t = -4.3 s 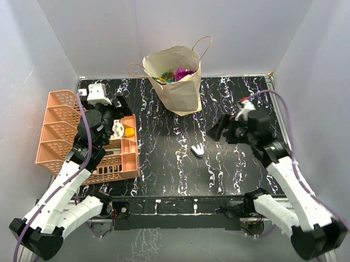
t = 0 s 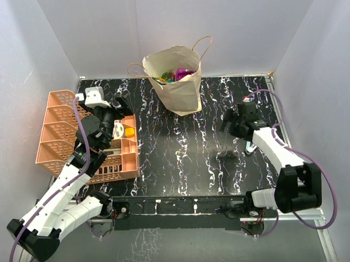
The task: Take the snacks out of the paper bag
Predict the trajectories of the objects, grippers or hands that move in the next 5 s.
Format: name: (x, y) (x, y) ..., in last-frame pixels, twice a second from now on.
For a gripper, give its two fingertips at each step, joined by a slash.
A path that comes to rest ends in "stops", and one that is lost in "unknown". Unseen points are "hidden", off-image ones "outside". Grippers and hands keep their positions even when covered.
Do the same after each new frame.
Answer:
paper bag: (175, 81) (175, 81) (175, 81) (175, 81) (175, 81) (175, 81) (175, 81) (174, 81) (172, 80) (163, 81) (149, 77)
robot's left gripper: (106, 96)/(129, 93) (106, 96)/(129, 93) (107, 96)/(130, 93) (113, 97)/(135, 95) (122, 80)/(139, 73) (135, 79)/(142, 70) (139, 75)/(142, 71) (138, 66)/(138, 66) (134, 70)/(134, 69) (130, 62)/(130, 62) (117, 38)/(118, 37)
robot's right gripper: (221, 130)/(239, 136) (235, 141)/(251, 151) (229, 131)/(245, 140) (203, 117)/(218, 123) (210, 122)/(225, 127) (214, 124)/(231, 128) (215, 126)/(232, 130) (209, 114)/(224, 121) (199, 50)/(210, 59) (197, 43)/(200, 47) (177, 57)/(178, 58)

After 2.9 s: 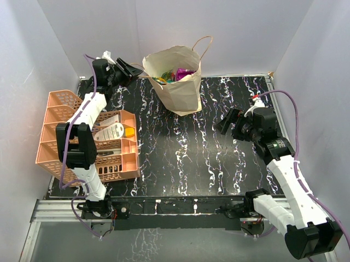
paper bag: (175, 81) (174, 81) (172, 80) (166, 81) (152, 79) (151, 83) (162, 97) (160, 110) (160, 111) (160, 110) (160, 109)
brown Kettle chips bag: hidden hidden hidden hidden hidden hidden (162, 90) (160, 102) stops
robot's left gripper: (139, 76)/(142, 71) (138, 66)/(138, 65) (135, 69)/(135, 69) (132, 65)/(132, 65) (118, 42)/(118, 42) (140, 47)/(140, 47) (158, 55)/(158, 55) (160, 68)/(160, 68) (160, 74)/(160, 74) (160, 76)/(161, 76) (161, 73)/(162, 73)
robot's right gripper: (215, 125)/(232, 130) (212, 122)/(228, 128) (200, 54)/(212, 64) (197, 47)/(200, 52) (183, 49)/(184, 50) (178, 100)/(178, 100) (197, 100)/(206, 107) (185, 123)/(198, 127) (170, 137)/(183, 137) (187, 115)/(198, 119) (179, 114)/(192, 115)

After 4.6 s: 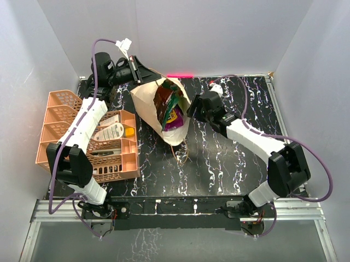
paper bag: (161, 108) (160, 109) (159, 109) (159, 109) (159, 107) (158, 106) (158, 104) (155, 100) (149, 97) stops
brown Kettle chips bag: (162, 102) (162, 102) (162, 102) (162, 101) (161, 99) (161, 99) (161, 95) (162, 86) (172, 77) (209, 95) (223, 104)
robot's left gripper: (161, 76)/(161, 76) (162, 71)/(162, 71) (161, 72)/(161, 71) (160, 70)/(160, 70) (161, 65)/(161, 65) (160, 64)/(160, 64) (156, 58)/(156, 58) (141, 47)/(141, 47) (139, 46)/(139, 45) stops
robot's right gripper: (188, 111)/(199, 114) (172, 117)/(183, 117) (167, 116)/(172, 117) (164, 109)/(169, 109) (162, 108)/(166, 108) (157, 106)/(162, 106) (158, 103)/(159, 103) (159, 65)/(160, 65) (172, 54)/(173, 55) (220, 76)/(221, 77) (226, 81)/(227, 82)

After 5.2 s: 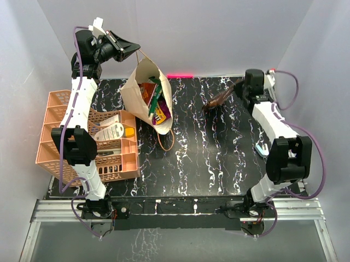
brown Kettle chips bag: (223, 97) (223, 122) (225, 124) stops
red Doritos bag: (147, 96) (147, 96) (147, 96) (147, 97) (147, 97) (147, 97) (147, 97) (147, 97) (147, 95) (148, 93) (150, 89)
robot's left gripper: (139, 46)/(139, 45) (139, 47)/(140, 47) (140, 49)/(140, 49) (140, 51)/(140, 51) (140, 52)/(140, 52) (140, 53)/(140, 52) (140, 53)/(140, 53) stops
robot's right gripper: (234, 85)/(234, 86) (235, 135)/(236, 137) (234, 148)/(239, 157) (204, 132)/(215, 137) (156, 118)/(163, 119) (153, 103)/(158, 104) (150, 103)/(154, 104) (150, 104)/(154, 105) (148, 102)/(155, 105) (148, 96)/(151, 97) (147, 88)/(148, 88)

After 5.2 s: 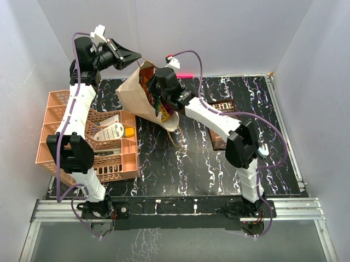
red Doritos bag: (151, 87) (156, 87) (184, 90) (219, 114) (225, 101) (225, 96) (220, 118) (226, 116) (228, 124) (229, 128) (226, 128)
robot's right gripper: (147, 83)/(148, 84) (153, 82)/(154, 83) (182, 83)/(183, 84) (217, 115)/(218, 116) (229, 92)/(230, 93) (229, 98)/(229, 100) (233, 128)/(233, 129) (240, 119)/(240, 120) (240, 137)/(240, 138) (236, 141)/(236, 142) (234, 140)/(235, 155)

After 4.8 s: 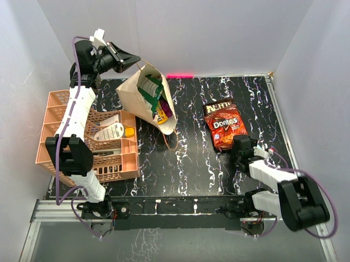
paper bag: (147, 99) (149, 103) (149, 103) (152, 101) (155, 99) (155, 102) (155, 107) (155, 109) (155, 109) (155, 108) (155, 105)
robot's left gripper: (140, 58)/(140, 57) (146, 65)/(146, 65) (147, 66)/(147, 66) (146, 67)/(146, 67) (138, 67)/(138, 67) (138, 62)/(138, 61) (140, 62)/(140, 61) stops
robot's right gripper: (236, 137)/(235, 147) (213, 141)/(224, 149) (176, 146)/(187, 147) (169, 145)/(170, 145) (170, 133)/(171, 133) (177, 136)/(178, 136) (179, 135)/(186, 136) (148, 125)/(159, 125) (153, 113)/(163, 116) (155, 106)/(163, 111) (152, 102)/(154, 102)

